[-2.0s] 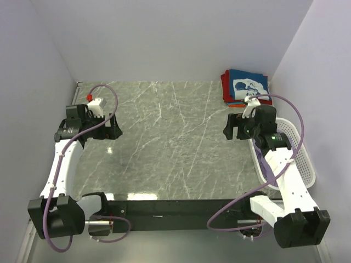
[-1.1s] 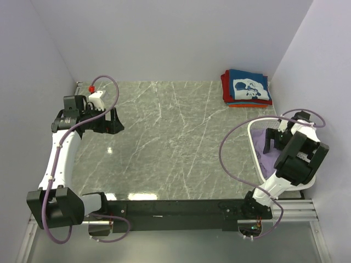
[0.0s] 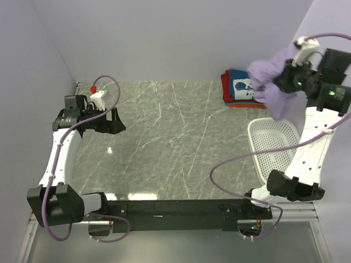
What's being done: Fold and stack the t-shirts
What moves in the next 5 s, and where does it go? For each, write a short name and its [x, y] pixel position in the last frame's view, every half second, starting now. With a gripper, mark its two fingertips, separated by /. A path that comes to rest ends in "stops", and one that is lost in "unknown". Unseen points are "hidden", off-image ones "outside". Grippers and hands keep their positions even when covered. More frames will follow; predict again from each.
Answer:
purple t-shirt: [273, 81] [175, 139] [170, 151] stops
robot's left gripper: [110, 125]/[125, 128] [109, 117]/[124, 120] [127, 132]/[138, 138] [144, 131]/[153, 135] [153, 124]/[159, 127] [156, 125]/[164, 127] [159, 124]/[166, 126] [162, 124]/[168, 125] [156, 124]/[163, 125] [158, 127]/[165, 128] [162, 128]/[165, 129]
robot's right gripper: [275, 80]/[277, 80] [198, 120]/[209, 109] [201, 152]/[211, 146] [206, 161]/[215, 155] [210, 163]/[215, 159] [212, 164]/[217, 160] stops

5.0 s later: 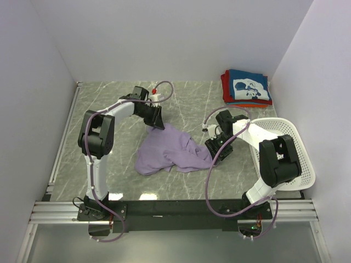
purple t-shirt: [170, 150] [168, 146] [151, 140] [150, 139] [148, 139] [146, 137] [146, 137] [146, 137] [146, 134] [148, 109] [150, 85]
robot's left gripper: [162, 128]/[165, 129] [159, 117]/[159, 117] [115, 108]/[115, 108] [113, 108]/[113, 108] [111, 110]/[111, 110] [101, 112]/[101, 112] [103, 113]/[103, 113] [103, 115]/[103, 115] [101, 111]/[101, 111] [77, 73]/[77, 73] [35, 55]/[35, 55]
robot's right gripper: [214, 164]/[220, 160] [214, 164]/[220, 160] [209, 151]/[217, 146] [196, 162]/[205, 159] [181, 165]/[187, 163] [198, 138]/[199, 138] [201, 146]/[208, 145] [196, 144]/[201, 144] [201, 141]/[201, 141] [223, 78]/[223, 78] [255, 51]/[255, 51]

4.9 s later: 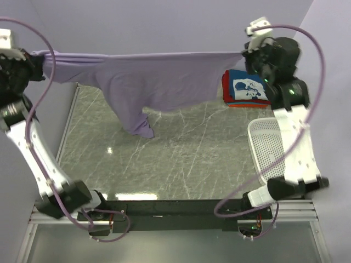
purple t-shirt: [148, 83] [163, 102] [174, 143] [160, 150] [156, 145] [156, 144] [157, 147] [161, 151] [161, 153] [161, 153] [158, 150]
robot's left gripper: [41, 55]/[41, 55] [2, 50]/[2, 50] [50, 87]/[50, 87] [89, 122]/[89, 122] [89, 106]/[89, 106] [90, 114]/[90, 114] [90, 116]/[90, 116] [105, 140]/[105, 140] [96, 138]/[106, 139] [92, 139]/[100, 138] [97, 135]/[97, 135]
robot's right gripper: [248, 54]/[248, 54] [337, 51]/[337, 51] [262, 42]/[262, 42] [214, 88]/[214, 88] [208, 83]/[208, 83] [207, 80]/[207, 80] [209, 88]/[209, 88] [211, 87]/[211, 87] [213, 97]/[213, 97] [214, 105]/[217, 98] [209, 104]/[212, 101]

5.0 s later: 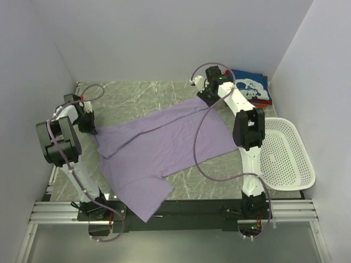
purple t-shirt: [157, 150] [150, 146] stops
robot's left gripper: [96, 133]/[96, 133] [87, 114]/[96, 113] [101, 117]/[108, 118] [129, 113]/[134, 117] [134, 120]/[138, 125] [135, 122]/[135, 122] [135, 120]/[135, 120] [135, 119]/[135, 119] [131, 117]/[131, 117] [131, 125]/[131, 125] [129, 115]/[133, 119]
robot's right gripper: [209, 106]/[212, 103] [210, 125]/[212, 123] [209, 129]/[212, 127] [211, 109]/[214, 107] [211, 113]/[214, 111] [206, 119]/[209, 116] [207, 117]/[210, 113] [210, 113]/[210, 113] [211, 107]/[211, 107] [212, 112]/[212, 112] [205, 104]/[207, 102]

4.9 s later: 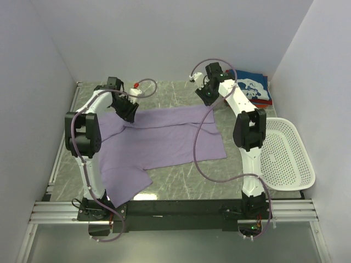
robot's left gripper: [130, 119]/[134, 122] [111, 111]/[116, 111] [99, 119]/[104, 118] [99, 115]/[106, 114] [99, 113]/[106, 114] [117, 110]/[125, 112] [122, 113]/[124, 113] [125, 119]/[126, 119] [124, 135]/[128, 138] [104, 119]/[110, 121] [105, 122]/[111, 123]
robot's right gripper: [206, 106]/[209, 103] [201, 115]/[202, 114] [207, 108]/[207, 108] [208, 104]/[210, 103] [196, 105]/[201, 102] [196, 115]/[201, 113] [198, 116]/[202, 114] [197, 117]/[202, 115] [196, 115]/[200, 113] [193, 117]/[197, 115] [193, 118]/[198, 116]

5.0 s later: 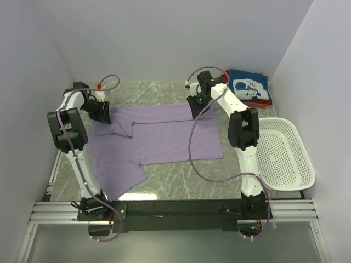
robot's left gripper: [105, 122]/[111, 123] [110, 124]/[110, 124] [102, 140]/[102, 141] [98, 135]/[101, 137] [101, 135]/[105, 136] [104, 128]/[111, 130] [163, 135]/[166, 142] [205, 149]/[205, 158] [214, 154]/[214, 157] [213, 165]/[213, 166] [214, 167]/[214, 167]
robot's right gripper: [193, 118]/[198, 116] [194, 119]/[198, 117] [197, 123]/[201, 121] [202, 123]/[205, 121] [210, 123]/[212, 122] [209, 114]/[213, 113] [211, 101]/[216, 102] [208, 103]/[211, 105] [208, 107]/[211, 108] [210, 115]/[213, 117] [213, 112]/[217, 114]

